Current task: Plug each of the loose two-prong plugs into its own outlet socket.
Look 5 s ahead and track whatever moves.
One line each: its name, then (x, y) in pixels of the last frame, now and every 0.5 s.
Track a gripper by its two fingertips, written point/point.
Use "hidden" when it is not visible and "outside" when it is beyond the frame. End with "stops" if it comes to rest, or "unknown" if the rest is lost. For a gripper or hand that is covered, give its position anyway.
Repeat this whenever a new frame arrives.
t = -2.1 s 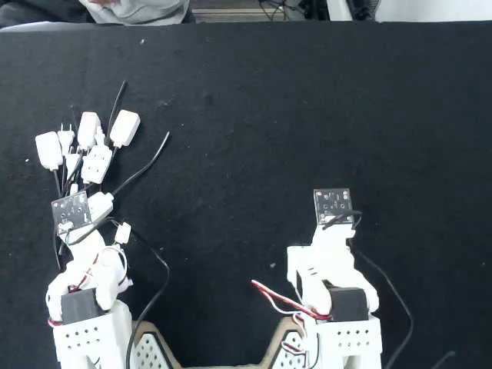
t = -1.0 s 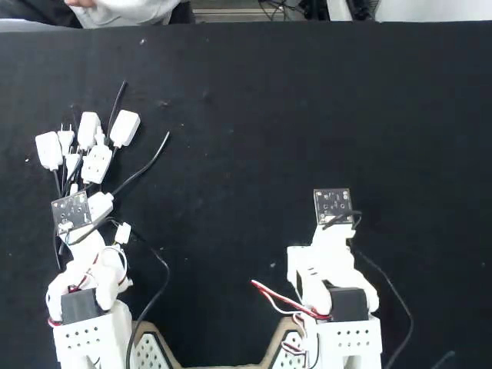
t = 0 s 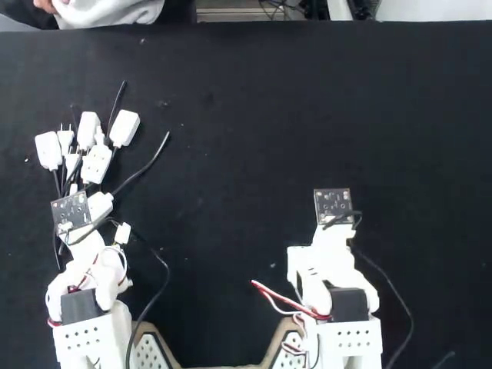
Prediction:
white outlet socket with black cord: (49, 151) (49, 151) (49, 151) (49, 151) (49, 151) (49, 151) (49, 151) (43, 152) (26, 149) (18, 135) hidden
left gripper: (86, 224)/(78, 225) (62, 227)/(53, 229) (37, 229)/(28, 233) (15, 174)/(5, 187) (47, 156)/(11, 154) (58, 146)/(25, 149) (61, 143)/(31, 150) (55, 141)/(30, 149) (38, 141)/(14, 150) (30, 129)/(8, 138) (92, 132)/(71, 134)
right gripper: (320, 229)/(327, 229) (320, 203)/(327, 202) (320, 177)/(327, 175) (363, 186)/(372, 183) (329, 190)/(338, 188) (243, 165)/(251, 161) (218, 181)/(225, 178) (215, 186)/(222, 182) (215, 185)/(222, 181) (218, 184)/(225, 180) (279, 157)/(286, 155)

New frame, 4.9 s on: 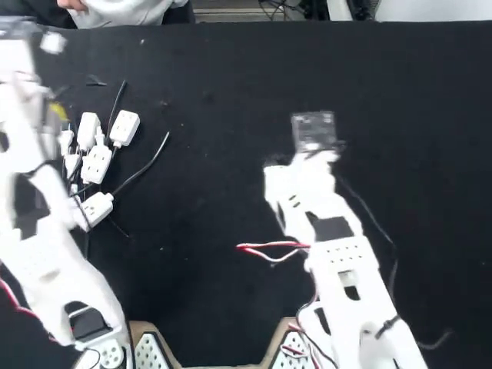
white outlet socket with black cord: hidden (174, 183) (197, 214) (198, 221) (198, 228) (198, 227) (198, 226) (180, 197) (184, 197) (189, 206) (194, 214)
left gripper: (66, 120)/(45, 125) (195, 180)/(177, 171) (218, 216)/(200, 203) (200, 230)/(182, 218) (181, 244)/(165, 232) (179, 251)/(166, 240) (178, 252)/(171, 245) (167, 220)/(160, 214) (169, 209)/(162, 204) (168, 218)/(161, 212) (166, 227)/(160, 221)
right gripper: (271, 159)/(278, 157) (311, 147)/(317, 147) stops

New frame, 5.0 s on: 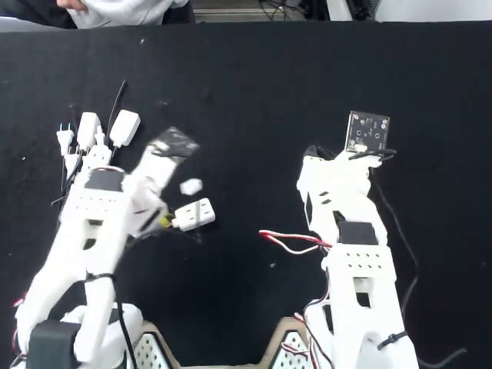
white outlet socket with black cord: (194, 214) (201, 214) (221, 217) stops
white outlet socket with black cord: hidden hidden (92, 211) (92, 211) (92, 211) (92, 211) (103, 214) stops
left gripper: (166, 227)/(160, 221) (180, 220)/(171, 212) (191, 199)/(175, 192) (117, 163)/(99, 161) (78, 158)/(61, 160) (71, 206)/(61, 201) (78, 208)/(68, 203) (112, 212)/(100, 208) (129, 194)/(114, 189) (139, 192)/(121, 186) (123, 181)/(105, 178)

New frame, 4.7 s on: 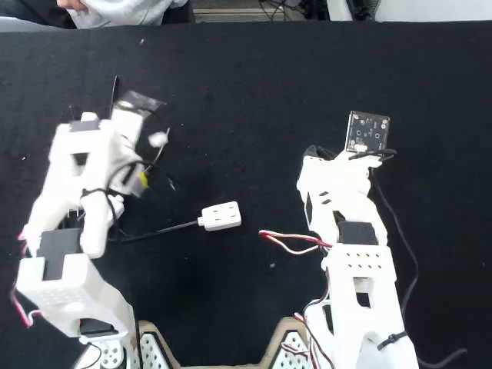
white two-prong plug with black cord: hidden hidden (61, 140) (58, 140) (32, 146) stops
left gripper: (143, 191)/(125, 184) (110, 175)/(91, 173) (77, 160)/(58, 161) (77, 161)/(58, 163) (52, 165)/(34, 168) (9, 174)/(0, 180) outside outside outside outside outside
right gripper: (312, 145)/(319, 145) (312, 145)/(319, 145) (312, 145)/(319, 145) (312, 145)/(319, 145) (312, 145)/(319, 145) (312, 145)/(319, 145) (308, 145)/(315, 145) (307, 145)/(314, 145) (311, 144)/(318, 144) (323, 142)/(330, 142) (334, 139)/(341, 140)

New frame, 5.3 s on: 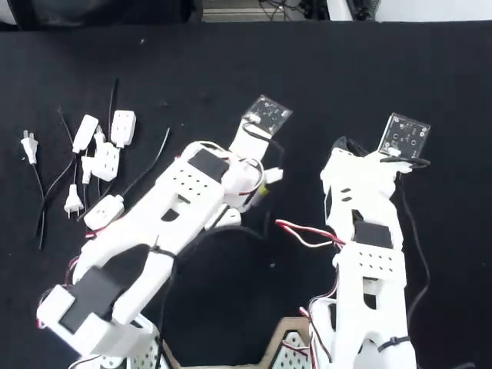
left gripper: (257, 197)/(243, 188) (224, 191)/(206, 183) (179, 187)/(160, 183) (177, 192)/(158, 189) (177, 192)/(158, 189) (177, 192)/(158, 189) (177, 192)/(158, 189) (177, 192)/(158, 189) (177, 193)/(158, 190) (176, 193)/(157, 190) (167, 192)/(149, 190)
right gripper: (341, 138)/(348, 138) (313, 147)/(321, 146) (262, 169)/(275, 169) (245, 186)/(265, 190) (241, 186)/(260, 191) (247, 177)/(265, 183) (274, 170)/(292, 175) (270, 169)/(288, 175) (249, 174)/(266, 182) (254, 157)/(274, 161) (245, 168)/(264, 174)

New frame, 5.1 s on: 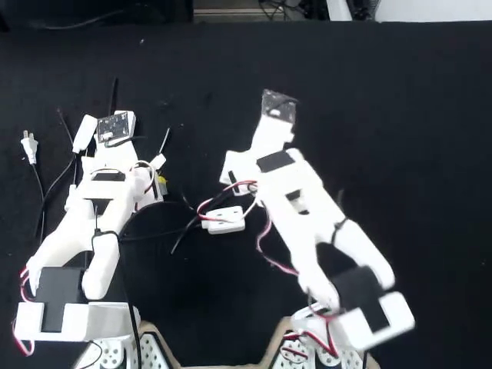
white two-prong plug with black cord: hidden (246, 181) (242, 174) (240, 167) (238, 166) (239, 155) (228, 122) (260, 139) hidden hidden hidden
right gripper: (241, 174)/(260, 181) (241, 176)/(256, 185) (241, 167)/(250, 176) (238, 160)/(247, 169) (235, 159)/(244, 167) (235, 148)/(246, 154) (224, 116)/(235, 120) (255, 134)/(266, 135) (271, 158)/(281, 155) (283, 182)/(291, 176) (295, 206)/(301, 197)

